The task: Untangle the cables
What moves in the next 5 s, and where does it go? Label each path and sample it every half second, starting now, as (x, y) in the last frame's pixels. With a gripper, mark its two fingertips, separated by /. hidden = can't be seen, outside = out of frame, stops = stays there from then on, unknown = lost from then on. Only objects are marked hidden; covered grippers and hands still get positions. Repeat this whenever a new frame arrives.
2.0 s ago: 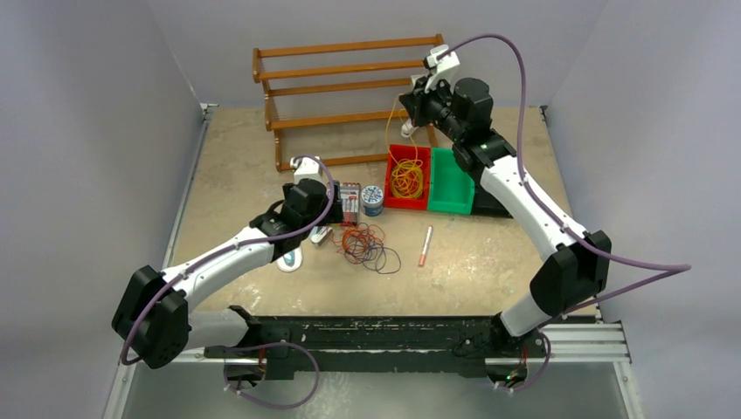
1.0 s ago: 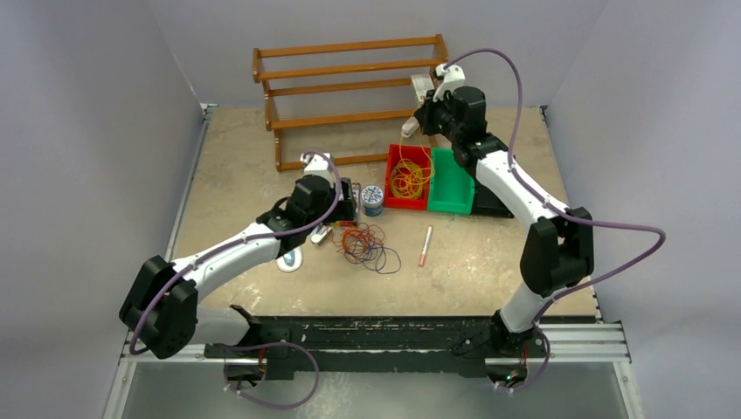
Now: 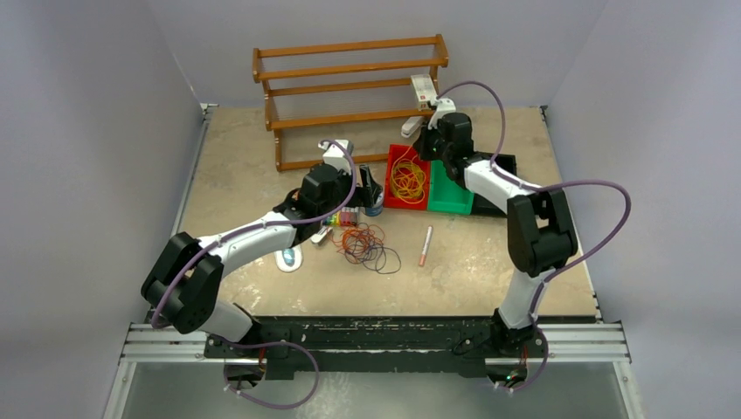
robot's left gripper: (355, 184)/(381, 188) (354, 186)/(379, 189) (351, 188)/(377, 191) (351, 188)/(376, 190) (347, 191)/(374, 194) (328, 182)/(356, 182) (324, 184)/(352, 183) stops
robot's right gripper: (415, 145)/(415, 145) (418, 151)/(418, 151) (416, 154)/(420, 153) (417, 142)/(428, 140) (403, 189)/(420, 176) (389, 209)/(404, 195) (391, 202)/(401, 194) (396, 195)/(398, 193) (401, 176)/(401, 176) (400, 170)/(400, 170) (399, 169)/(403, 168)

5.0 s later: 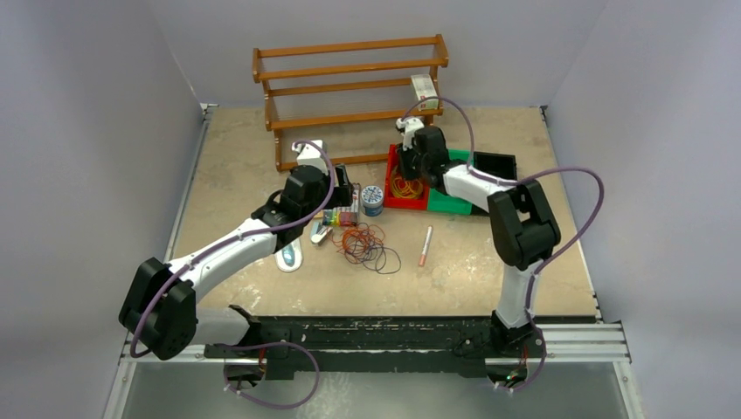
robot's right gripper: (399, 169)/(403, 167) (406, 148)/(419, 143) (422, 152)/(434, 150) (424, 155)/(425, 154) (419, 160)/(419, 160) (411, 167)/(411, 167) (409, 149)/(422, 145) (410, 174)/(425, 163) (394, 210)/(402, 193) (401, 212)/(406, 201) (405, 200)/(405, 199)

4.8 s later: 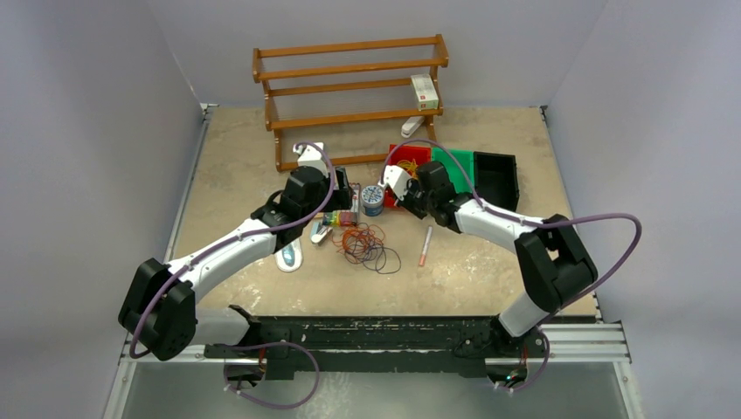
robot's left gripper: (323, 191)/(351, 191) (323, 191)/(351, 191) (323, 191)/(351, 191) (323, 191)/(351, 191) (323, 192)/(351, 191) (323, 192)/(351, 191) (323, 192)/(351, 192) (324, 201)/(351, 201) (333, 214)/(351, 214) (342, 213)/(345, 213) (339, 196)/(341, 196)
robot's right gripper: (406, 203)/(407, 200) (401, 184)/(401, 184) (397, 172)/(397, 172) (399, 176)/(399, 176) (400, 173)/(403, 172) (396, 165)/(407, 160) (405, 152)/(419, 146) (400, 170)/(413, 163) (396, 182)/(408, 175) (394, 181)/(406, 174) (386, 188)/(401, 178)

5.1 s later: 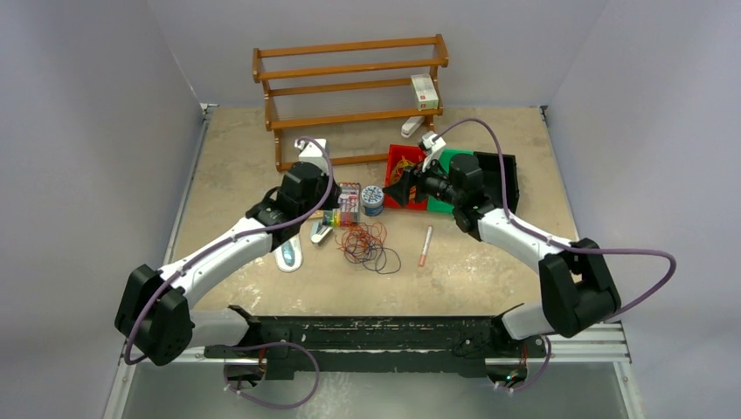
orange cable: (357, 235) (357, 226) (353, 214) (346, 184) (335, 151) (323, 123) (291, 81) (273, 64) (286, 91) (309, 110) (325, 117)
robot's left gripper: (338, 189)/(340, 189) (338, 175)/(339, 175) (338, 165)/(339, 165) (331, 127)/(332, 127) (311, 100)/(313, 100) (288, 70)/(290, 70) (257, 35)/(260, 35) (250, 21)/(252, 20) (265, 50)/(267, 50) (296, 73)/(298, 73) (310, 81)/(312, 82)
robot's right gripper: (383, 188)/(398, 177) (360, 192)/(375, 174) (337, 194)/(349, 175) (334, 205)/(341, 194) (347, 232)/(351, 227) (358, 246)/(361, 242) (362, 247)/(362, 247) (361, 246)/(365, 241) (365, 207)/(379, 189) (362, 184)/(377, 159) (336, 172)/(345, 143)

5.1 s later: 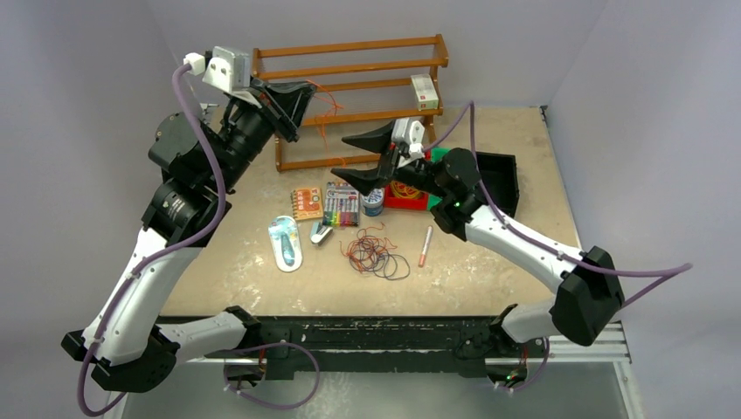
orange cable: (328, 118) (327, 120) (331, 124) (359, 140) (405, 141) (438, 137) (450, 157) (456, 162) (458, 165) (457, 172) (455, 179)
robot's left gripper: (312, 81)/(314, 82) (315, 82)/(316, 82) (317, 84)/(319, 85) (315, 94)/(317, 95) (323, 131)/(337, 136) (331, 148)/(345, 150) (334, 158)/(347, 160) (335, 160)/(348, 162) (334, 161)/(347, 163) stops
robot's right gripper: (332, 168)/(341, 140) (319, 169)/(326, 142) (316, 163)/(317, 155) (335, 135)/(335, 135) (399, 99)/(399, 99) (452, 100)/(452, 100) (466, 111)/(466, 111) (471, 119)/(471, 119) (467, 130)/(467, 130) (464, 144)/(466, 144) (464, 142)/(473, 143)

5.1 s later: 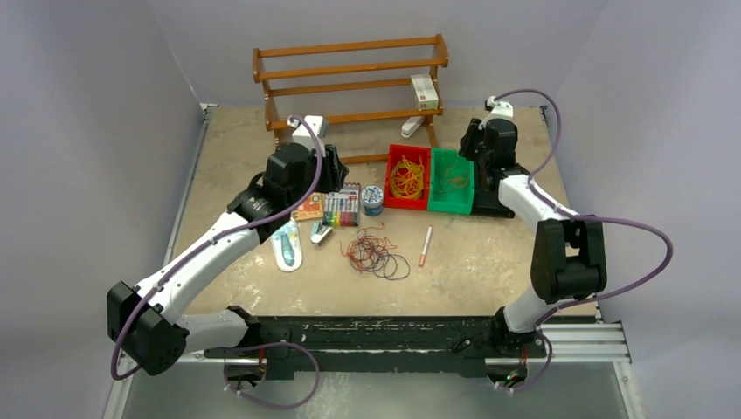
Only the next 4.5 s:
robot's left gripper: (333, 167)/(347, 169) (333, 169)/(346, 171) (333, 169)/(347, 171) (334, 175)/(347, 176) (335, 205)/(347, 205) stops
robot's right gripper: (462, 140)/(471, 141) (448, 151)/(456, 152) (445, 155)/(450, 155) (452, 153)/(458, 153) (439, 155)/(450, 153) (406, 197)/(416, 191) (397, 217)/(407, 211) (391, 237)/(400, 230) (386, 241)/(394, 234) (383, 243)/(390, 237)

